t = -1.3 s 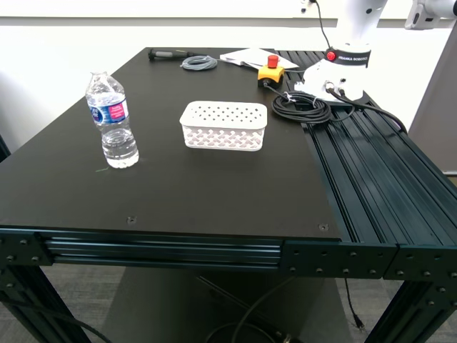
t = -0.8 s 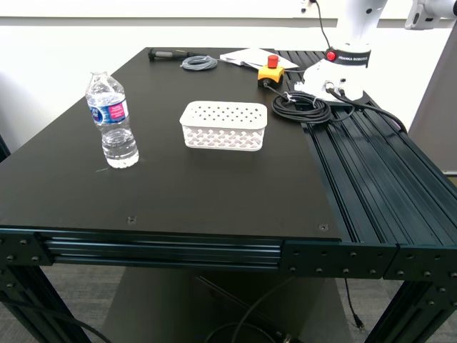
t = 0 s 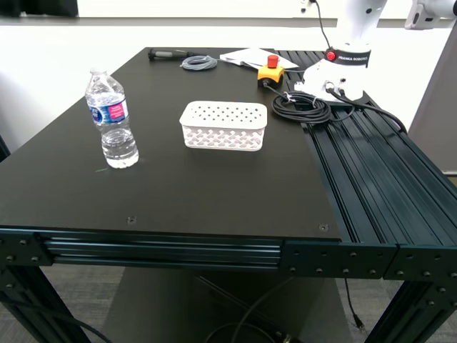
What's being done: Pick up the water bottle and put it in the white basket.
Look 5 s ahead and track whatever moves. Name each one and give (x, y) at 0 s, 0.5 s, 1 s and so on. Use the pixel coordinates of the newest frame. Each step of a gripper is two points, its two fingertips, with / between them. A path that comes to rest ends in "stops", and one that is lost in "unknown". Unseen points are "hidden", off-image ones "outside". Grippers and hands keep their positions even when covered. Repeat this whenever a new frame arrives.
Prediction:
clear plastic water bottle: (112, 120) (112, 120) (116, 118) (120, 114) (126, 104) (162, 86) (206, 67) (214, 79) (213, 91) stops
black robot gripper: (70, 11)/(54, 10) (76, 50)/(64, 46) (92, 67)/(90, 65) (108, 78)/(113, 78) (122, 70)/(122, 67) (160, 53)/(161, 52) (204, 34)/(207, 36) (214, 34)/(201, 36) (210, 32)/(186, 34) (199, 23)/(173, 26) (188, 13)/(160, 17)

